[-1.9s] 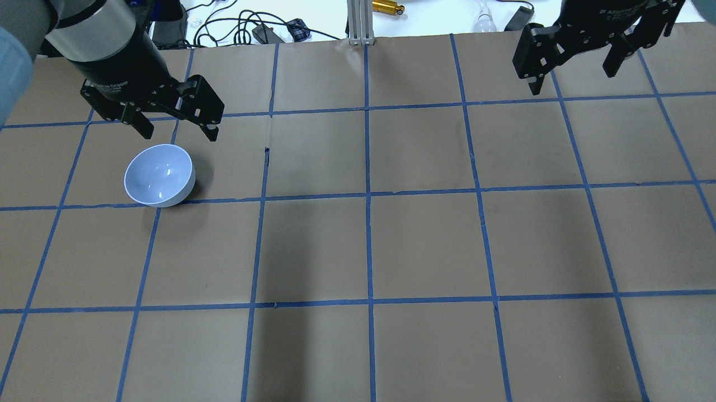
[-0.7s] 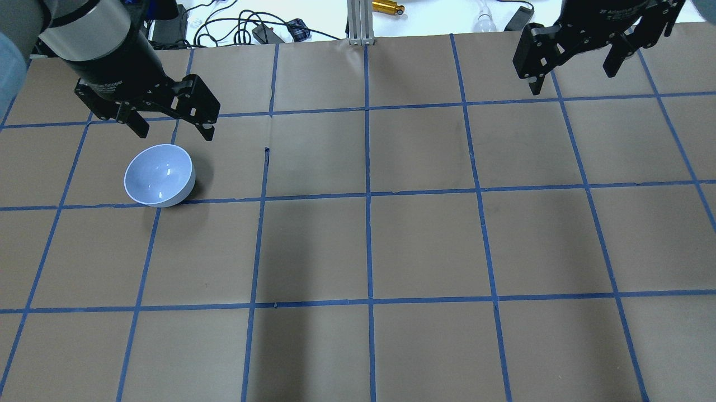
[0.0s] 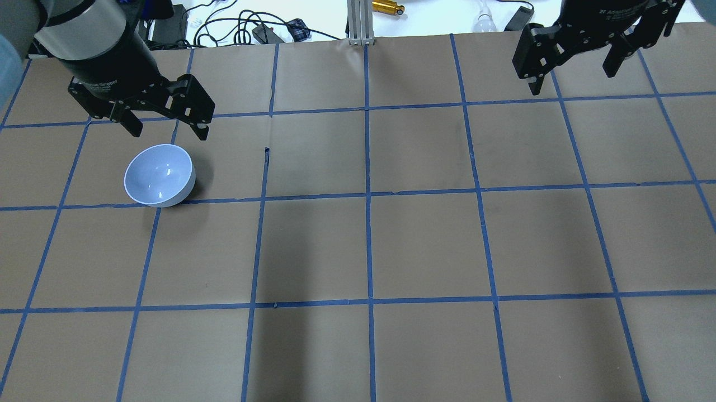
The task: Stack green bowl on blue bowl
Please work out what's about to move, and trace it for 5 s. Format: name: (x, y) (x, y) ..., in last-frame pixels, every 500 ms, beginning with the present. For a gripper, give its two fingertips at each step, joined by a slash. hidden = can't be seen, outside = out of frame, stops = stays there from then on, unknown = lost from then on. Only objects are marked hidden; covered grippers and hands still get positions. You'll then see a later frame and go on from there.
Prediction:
robot's left gripper: (141, 132)/(202, 135) (98, 128)/(158, 133) (28, 134)/(82, 146) outside outside outside outside outside outside outside outside

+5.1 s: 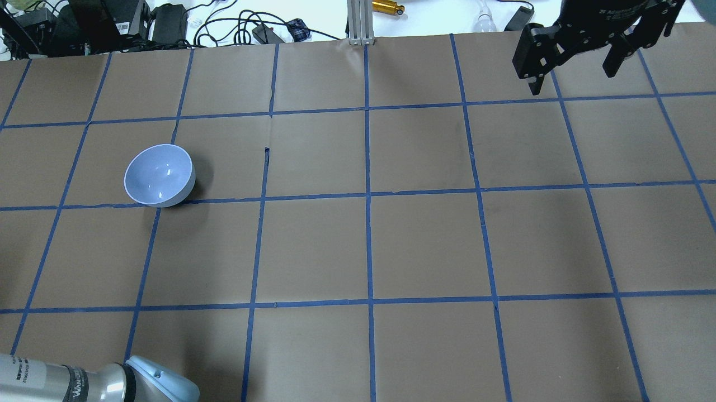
green bowl: hidden hidden hidden hidden hidden hidden hidden (3, 133) (45, 141) (95, 150) (143, 160)
robot's left gripper: outside outside outside outside outside outside outside outside (95, 143)/(94, 145) (133, 176)/(134, 178) (135, 193)/(135, 195)

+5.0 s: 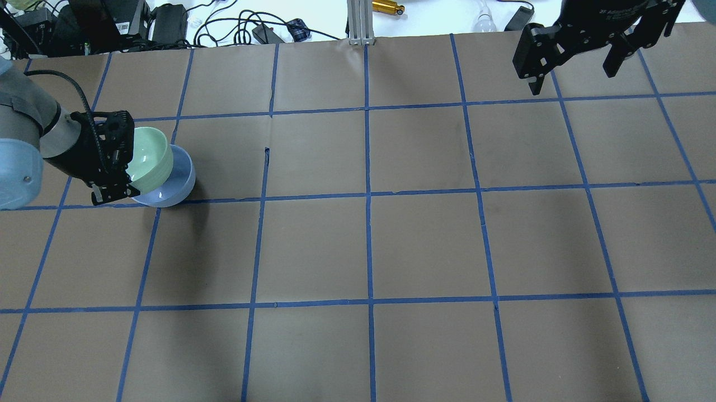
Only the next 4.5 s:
green bowl: (143, 160) (144, 160) (147, 166) (152, 174) stops
robot's left gripper: (136, 192)/(136, 195) (135, 194)/(135, 196) (139, 201)/(139, 203) (140, 197)/(140, 207) (130, 174)/(129, 206) (103, 148)/(110, 186) (86, 129)/(115, 159) (103, 126)/(151, 142) (120, 132)/(177, 135) (129, 138)/(189, 133)

